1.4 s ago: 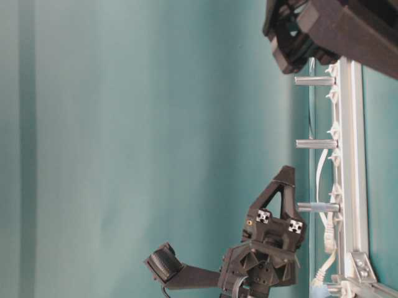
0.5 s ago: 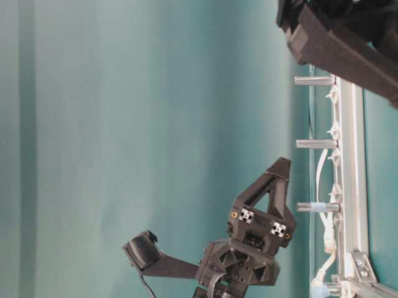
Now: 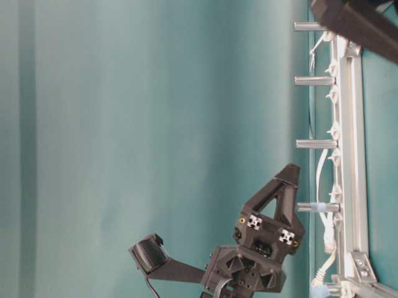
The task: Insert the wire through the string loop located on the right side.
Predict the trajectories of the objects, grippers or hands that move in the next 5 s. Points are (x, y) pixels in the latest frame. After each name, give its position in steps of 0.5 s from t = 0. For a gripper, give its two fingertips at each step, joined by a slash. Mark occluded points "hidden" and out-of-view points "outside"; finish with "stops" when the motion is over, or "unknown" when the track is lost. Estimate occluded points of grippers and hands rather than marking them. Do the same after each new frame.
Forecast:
left gripper: (295, 165)/(293, 166) (296, 164)/(294, 165) (298, 164)/(296, 165) (299, 163)/(297, 165) (300, 163)/(298, 165) (300, 163)/(298, 165) (301, 163)/(299, 165) (304, 164)/(302, 165) (308, 166)/(306, 167) (313, 168)/(311, 169) (315, 169)/(313, 170)

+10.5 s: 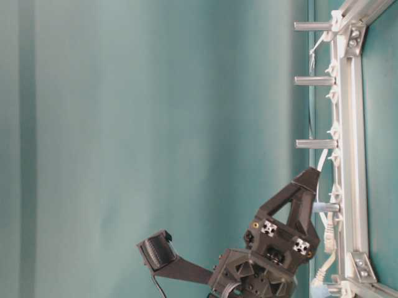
left gripper: (315, 169)/(313, 170) (315, 169)/(314, 170) (353, 167)/(351, 168) (383, 171)/(382, 172) (397, 166)/(397, 168) outside outside outside outside outside outside

